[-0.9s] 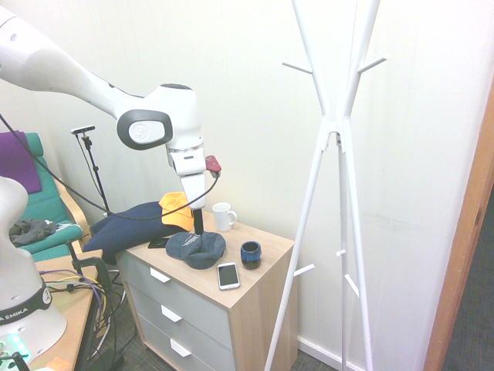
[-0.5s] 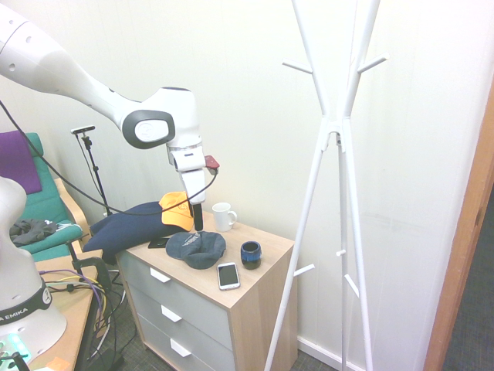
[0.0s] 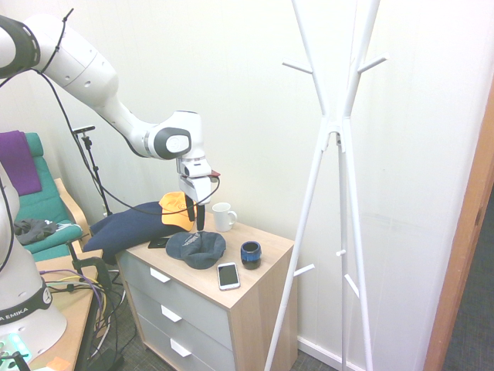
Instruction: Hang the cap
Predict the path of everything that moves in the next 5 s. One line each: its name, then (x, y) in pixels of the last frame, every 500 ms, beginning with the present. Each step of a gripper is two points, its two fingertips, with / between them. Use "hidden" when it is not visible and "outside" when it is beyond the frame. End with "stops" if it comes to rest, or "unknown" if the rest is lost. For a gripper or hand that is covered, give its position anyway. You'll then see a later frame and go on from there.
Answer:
dark blue baseball cap: (196, 250) (196, 250) (196, 250) (196, 250) (196, 249) (197, 248) (204, 240) (215, 215) (227, 123) (237, 74) (271, 83)
gripper: (202, 229)/(193, 221) (210, 239)/(201, 231) (219, 254)/(211, 244) (218, 257)/(211, 247) (217, 256)/(211, 247) (218, 251)/(215, 246) (220, 246)/(219, 245) (226, 195)/(226, 195) (229, 94)/(229, 94) (228, 19)/(228, 19) (272, 14)/(272, 14)

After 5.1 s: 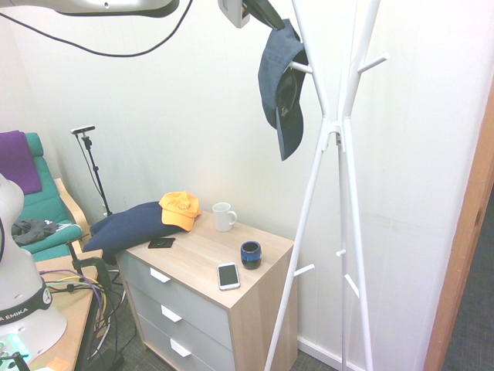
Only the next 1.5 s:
dark blue baseball cap: (282, 86) (284, 105) (289, 120) (289, 121)
gripper: (281, 23)/(281, 23) (283, 37)/(283, 38) (280, 39)/(277, 47) (217, 73)/(205, 75)

